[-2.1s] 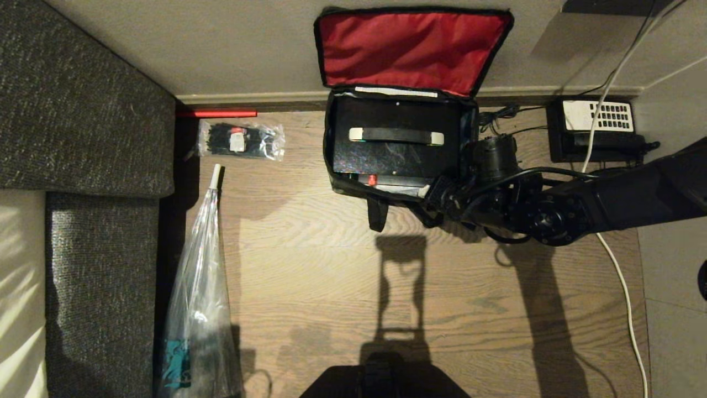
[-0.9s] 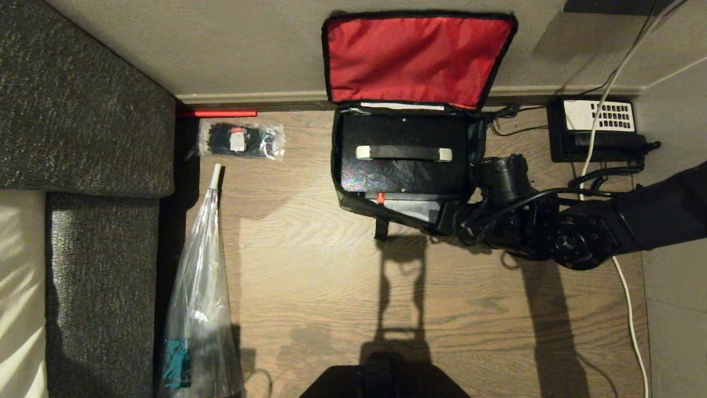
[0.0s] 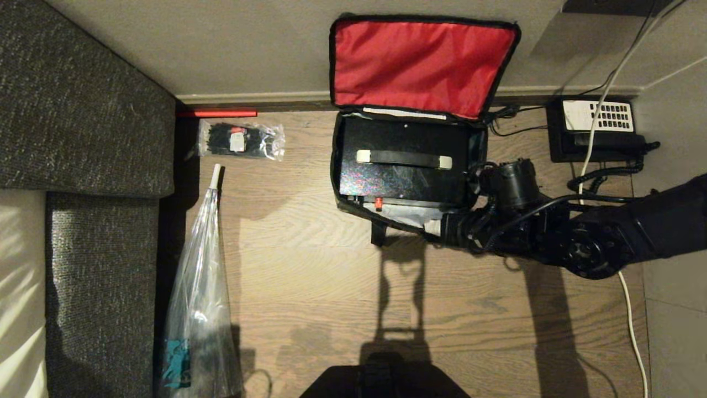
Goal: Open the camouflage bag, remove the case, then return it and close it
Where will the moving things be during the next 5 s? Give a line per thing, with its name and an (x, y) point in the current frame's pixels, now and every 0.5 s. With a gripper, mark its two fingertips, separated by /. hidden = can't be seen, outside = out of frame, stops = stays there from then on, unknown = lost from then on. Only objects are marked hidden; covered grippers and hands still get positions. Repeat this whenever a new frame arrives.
robot's right gripper: (424, 220)/(454, 224) (424, 218)/(451, 221) (438, 217)/(439, 217) (452, 221)/(453, 221) (443, 178)/(444, 177) (440, 160)/(440, 158) (428, 188)/(440, 159) (413, 194)/(439, 161) (406, 186)/(428, 143) (417, 178)/(434, 134) (423, 174)/(445, 132)

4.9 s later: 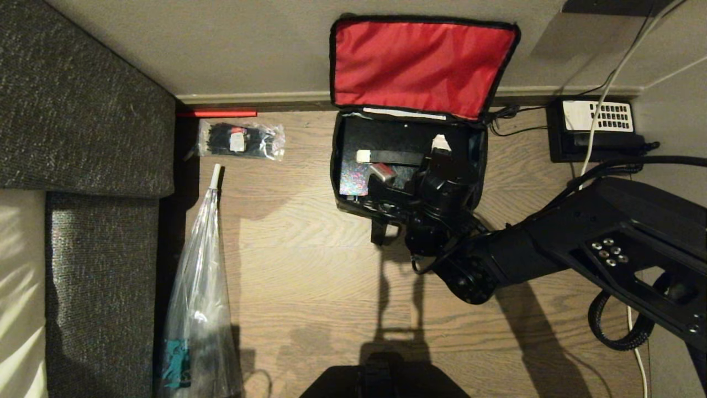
black case with handle: (404, 161) (404, 161) (403, 161) (403, 159) (403, 158) (404, 159) (405, 160) (408, 153) (409, 149) stops
robot's right gripper: (423, 178)/(443, 135) (414, 173)/(437, 132) (406, 168)/(425, 129) (412, 168)/(424, 130) (421, 176)/(434, 139) (423, 189)/(435, 156) (418, 191)/(430, 161) (423, 177)/(434, 148) (425, 175)/(436, 146) (423, 172)/(436, 143) (405, 174)/(423, 145)

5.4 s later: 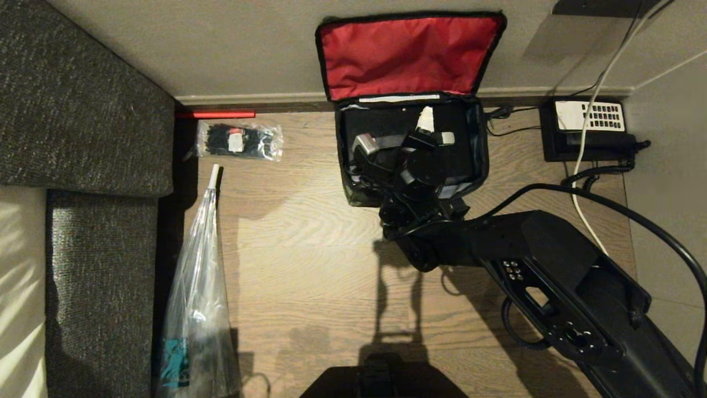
camouflage bag with red lining: (411, 112) (402, 107) (402, 107) (404, 107) (406, 107) (408, 107) (408, 107) (408, 107) (408, 107) (410, 114) (409, 129)
black case with handle: (409, 146) (402, 140) (402, 140) (403, 143) (405, 145) (407, 146) (407, 146) (407, 146) (407, 146) (408, 150) (407, 165)
robot's right gripper: (402, 177)/(417, 148) (400, 174)/(415, 147) (402, 172)/(419, 146) (401, 182)/(425, 153) (420, 225)/(450, 184) (533, 216)/(605, 182) outside outside outside outside outside

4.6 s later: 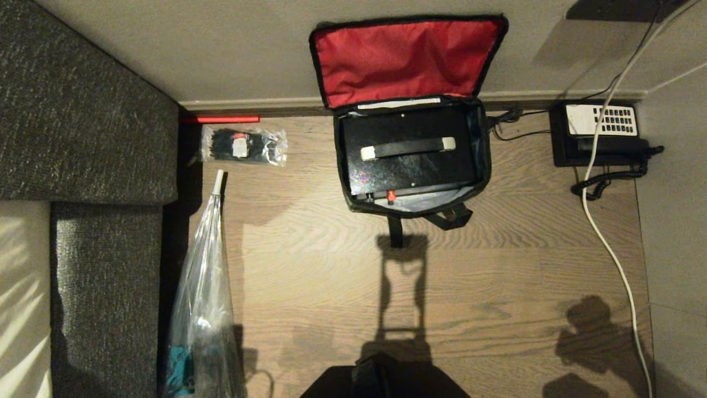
camouflage bag with red lining: (411, 115) (409, 133) (407, 150) (402, 155) (402, 155) (428, 155) (436, 155) (430, 167) stops
black case with handle: (409, 151) (407, 169) (405, 186) (400, 189) (400, 189) (422, 188) (429, 188) (425, 199) stops

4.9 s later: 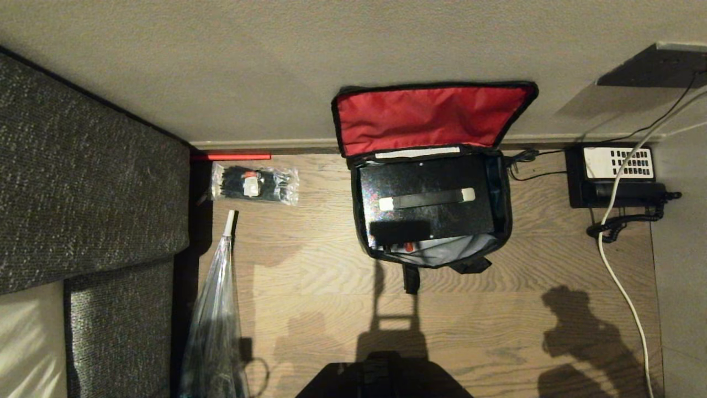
robot's right gripper: outside outside (617, 302)/(639, 291) (448, 214)/(486, 188) (412, 235)/(431, 187) (438, 218)/(434, 171) (448, 231)/(464, 186) (429, 237)/(450, 196) (439, 221)/(450, 178) (433, 219)/(446, 178) (454, 212)/(474, 166)

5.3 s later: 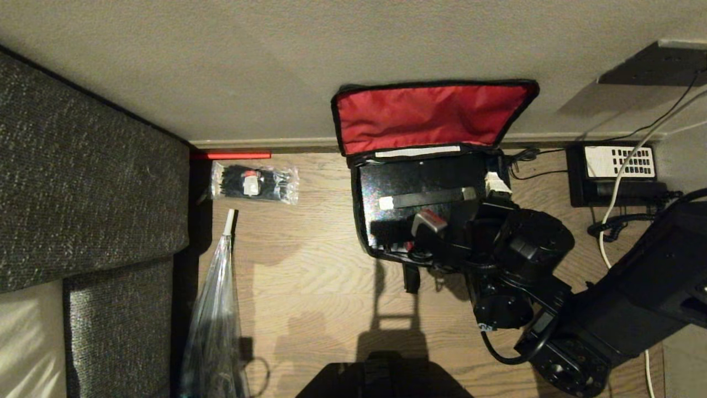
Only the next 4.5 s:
camouflage bag with red lining: (433, 170) (433, 170) (431, 172) (426, 180) (421, 192) (418, 192) (417, 181) (416, 170) stops
black case with handle: (428, 202) (428, 202) (427, 204) (423, 210) (419, 218) (417, 217) (417, 206) (416, 195) stops
robot's right gripper: (471, 221)/(494, 174) (481, 220)/(509, 173) (481, 220)/(509, 172) (479, 220)/(506, 173) (471, 227)/(496, 180) (468, 228)/(492, 182) (466, 229)/(490, 184) (429, 220)/(449, 178) (421, 199)/(431, 162) (414, 179)/(423, 146)

